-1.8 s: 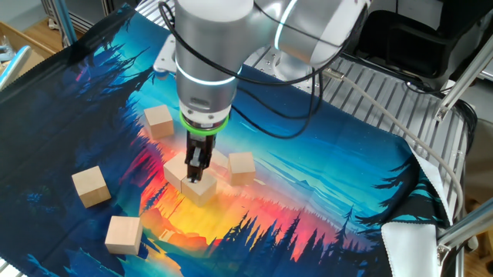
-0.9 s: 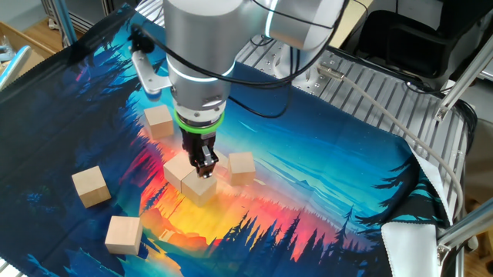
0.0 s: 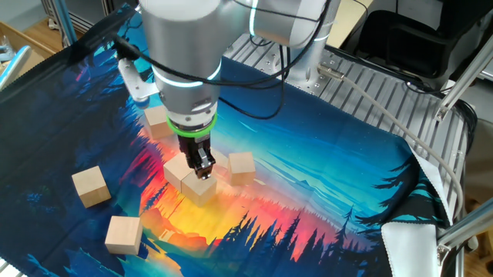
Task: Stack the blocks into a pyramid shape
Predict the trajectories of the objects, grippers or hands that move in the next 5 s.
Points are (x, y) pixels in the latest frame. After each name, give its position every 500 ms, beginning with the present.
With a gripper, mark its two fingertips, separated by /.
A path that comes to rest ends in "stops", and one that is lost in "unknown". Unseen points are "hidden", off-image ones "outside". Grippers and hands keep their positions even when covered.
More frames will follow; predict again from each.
gripper: (202, 174)/(195, 160) (202, 171)/(196, 158) (199, 169)/(191, 156) (185, 153)/(176, 140) (174, 142)/(166, 129) (168, 132)/(157, 114) (168, 131)/(157, 113) (170, 132)/(159, 115) (169, 134)/(161, 116) (169, 134)/(161, 116) (167, 126)/(159, 109)

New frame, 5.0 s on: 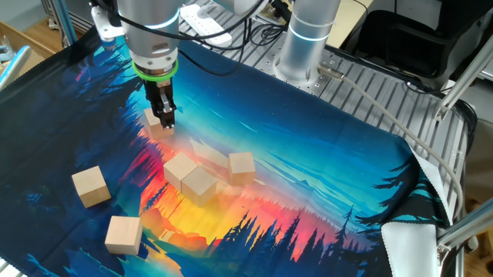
wooden cube: (159, 122) (159, 122) (159, 122) (159, 122) (159, 123) (159, 123) (156, 124) (151, 131) (150, 143) (149, 150) (150, 152)
gripper: (166, 125)/(158, 108) (166, 122)/(157, 106) (164, 122)/(155, 104) (165, 125)/(155, 103) (165, 129)/(155, 108) (163, 127)/(156, 111) (159, 127)/(154, 111) (151, 135)/(150, 118) (150, 149)/(152, 131) (145, 156)/(149, 139) (145, 156)/(154, 139)

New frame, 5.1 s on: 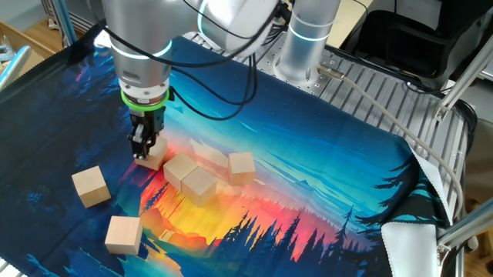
wooden cube: (151, 152) (154, 151) (156, 149) (157, 149) (158, 148) (160, 148) (161, 148) (162, 150) (163, 152) stops
gripper: (145, 156)/(155, 138) (146, 155)/(157, 137) (150, 153)/(161, 136) (150, 152)/(163, 136) (150, 151)/(165, 136) (152, 152)/(167, 136) (154, 152)/(169, 138) (155, 154)/(171, 140) (156, 156)/(172, 142) stops

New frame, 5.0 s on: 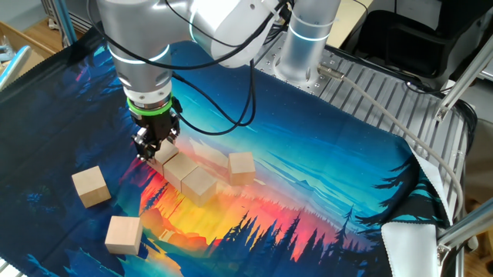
gripper: (154, 159)/(170, 145) (156, 160)/(172, 146) (155, 161)/(171, 147) (155, 161)/(171, 147) (155, 161)/(171, 147) (155, 161)/(172, 147) (156, 160)/(172, 147) (156, 160)/(172, 147) (156, 160)/(172, 147) (156, 160)/(172, 147) (150, 149)/(170, 130)

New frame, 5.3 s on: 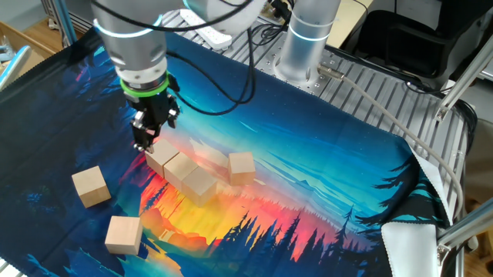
gripper: (151, 148)/(172, 126) (149, 153)/(169, 130) (152, 154)/(172, 131) (156, 151)/(171, 130) (142, 160)/(154, 140) (142, 165)/(152, 145) (149, 163)/(154, 149) (150, 163)/(153, 149) (150, 163)/(153, 148) (147, 167)/(150, 152) (146, 168)/(149, 154)

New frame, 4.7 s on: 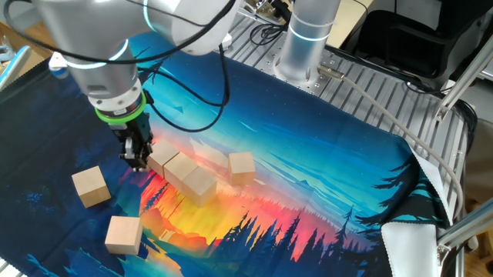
gripper: (146, 168)/(149, 154) (152, 167)/(154, 153) (151, 167)/(152, 153) (153, 166)/(152, 152) (153, 168)/(150, 154) (148, 169)/(146, 154) (138, 178)/(139, 165) (131, 195)/(134, 183) (125, 216)/(131, 191) (122, 227)/(129, 201) (115, 240)/(125, 206)

